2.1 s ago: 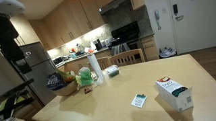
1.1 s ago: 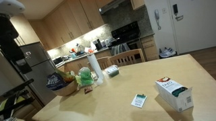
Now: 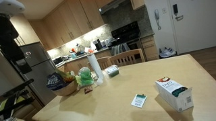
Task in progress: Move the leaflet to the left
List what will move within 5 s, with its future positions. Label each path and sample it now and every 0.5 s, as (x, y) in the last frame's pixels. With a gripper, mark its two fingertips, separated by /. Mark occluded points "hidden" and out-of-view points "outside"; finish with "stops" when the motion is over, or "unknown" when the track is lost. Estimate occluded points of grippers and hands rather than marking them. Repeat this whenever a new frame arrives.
gripper: (30, 72)/(28, 72) (35, 56)/(32, 60) (53, 40)/(48, 46) (85, 44)/(81, 47) (93, 51)/(90, 54) (98, 54)/(92, 58) (114, 65)/(102, 70) (128, 73)/(115, 76) (128, 74)/(115, 75) (135, 85)/(122, 84) (140, 93)/(132, 92)

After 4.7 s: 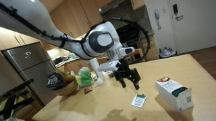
gripper: (138, 89)/(125, 87) (138, 93)/(133, 92) (136, 91)/(136, 91) (139, 97)/(139, 97) (139, 99)/(139, 99) (136, 105)/(136, 105) (137, 106)/(137, 106) (138, 106)/(137, 106) (137, 105)/(137, 105) (137, 108)/(137, 108) (142, 111)/(142, 111)

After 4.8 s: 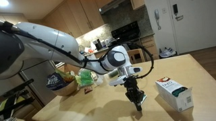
gripper: (140, 110)/(140, 110) (143, 109)/(143, 109) (143, 107)/(142, 107) (143, 107)/(143, 107) (142, 106)/(142, 106) (137, 105)/(137, 105) (131, 104)/(131, 104) (133, 104)/(133, 105) stops

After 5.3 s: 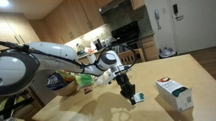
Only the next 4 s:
gripper: (134, 104)/(134, 104) (133, 105)/(133, 105) (133, 105)/(133, 105) (133, 104)/(133, 104) (133, 104)/(133, 104) (130, 102)/(130, 102) (129, 99)/(129, 99) (126, 91)/(126, 91) (123, 76)/(123, 76)

